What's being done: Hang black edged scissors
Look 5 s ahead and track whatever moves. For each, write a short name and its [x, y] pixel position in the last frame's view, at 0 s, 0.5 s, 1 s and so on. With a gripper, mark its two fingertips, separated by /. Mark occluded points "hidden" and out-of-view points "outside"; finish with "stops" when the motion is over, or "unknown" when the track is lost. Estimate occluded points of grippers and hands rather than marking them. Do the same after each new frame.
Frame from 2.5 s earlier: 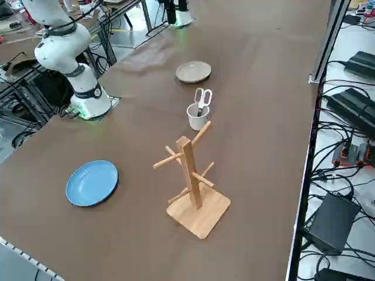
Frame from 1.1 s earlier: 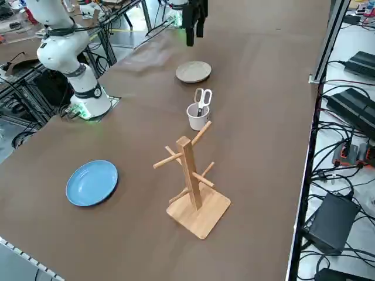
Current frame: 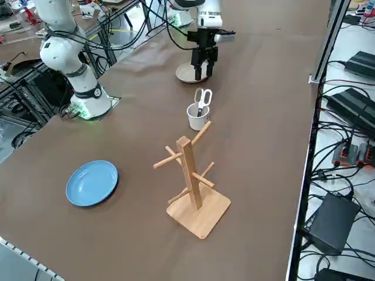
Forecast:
white-handled scissors with black blades: [202, 105] [202, 105] [202, 104] [203, 104] [204, 103] [204, 98] [204, 87] [204, 77] [202, 83] [200, 94] [197, 105]
gripper: [198, 80]/[210, 76] [198, 87]/[210, 85] [198, 92]/[208, 90] [200, 95]/[206, 94] [201, 95]/[203, 95] [204, 89]/[206, 89] [201, 76]/[203, 76] [203, 63]/[205, 62] [198, 71]/[200, 69] [200, 80]/[203, 78] [193, 94]/[196, 92]

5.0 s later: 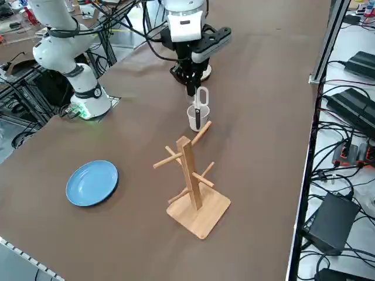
white-handled scissors with black blades: [197, 105] [202, 109] [207, 113] [212, 116] [219, 119] [213, 124] [206, 130] [200, 136] [193, 144] stops
gripper: [193, 94]/[196, 92] [194, 95]/[196, 93] [197, 102]/[201, 99] [205, 107]/[209, 104] [209, 110]/[213, 107] [200, 121]/[204, 118] [196, 124]/[200, 121] [190, 128]/[194, 125] [185, 136]/[191, 132] [177, 142]/[199, 127] [179, 132]/[206, 112]

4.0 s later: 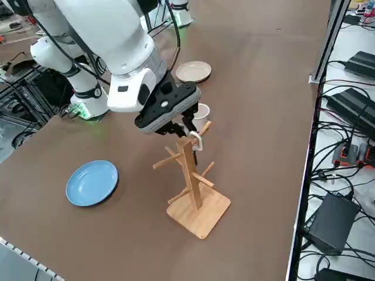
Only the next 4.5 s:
gripper: [185, 136]/[191, 132] [177, 142]/[199, 127] [179, 132]/[206, 112] [187, 102]/[212, 82] [195, 62]/[215, 45] [197, 42]/[211, 29] [190, 28]/[202, 17] [168, 30]/[181, 20] [153, 26]/[166, 16] [153, 25]/[167, 13]

